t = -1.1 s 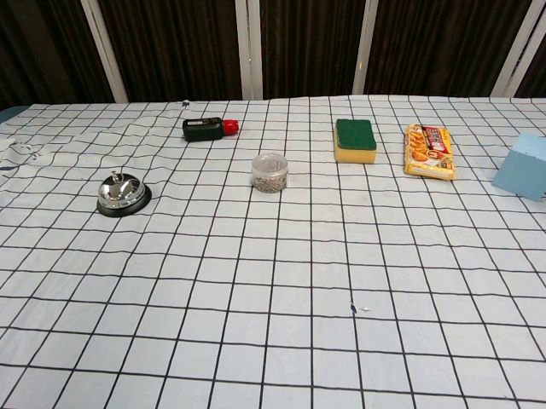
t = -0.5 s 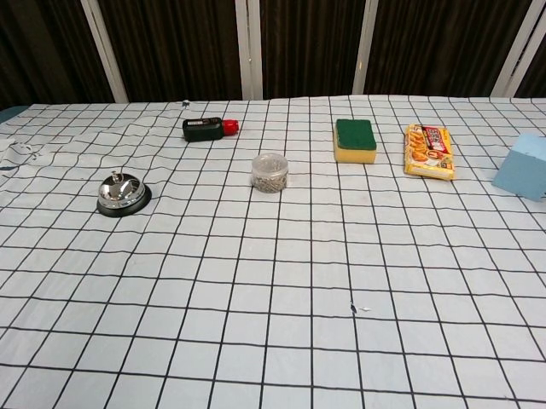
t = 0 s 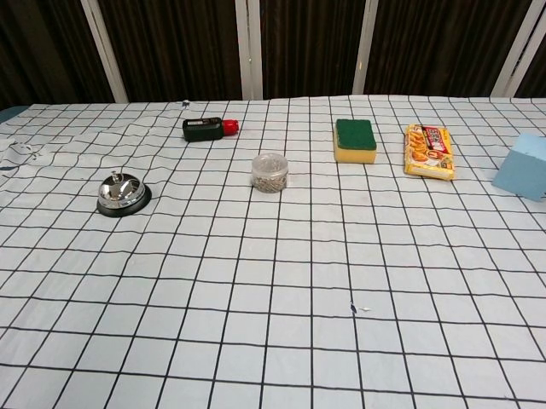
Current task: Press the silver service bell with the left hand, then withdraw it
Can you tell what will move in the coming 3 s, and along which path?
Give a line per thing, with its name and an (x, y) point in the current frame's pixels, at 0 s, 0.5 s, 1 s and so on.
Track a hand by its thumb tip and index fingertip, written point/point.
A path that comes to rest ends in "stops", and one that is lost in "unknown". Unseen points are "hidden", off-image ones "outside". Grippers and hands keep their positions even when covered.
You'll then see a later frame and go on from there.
left robot hand: outside outside (82, 165)/(116, 129) (124, 194)/(157, 161) (128, 184)/(160, 149) outside outside

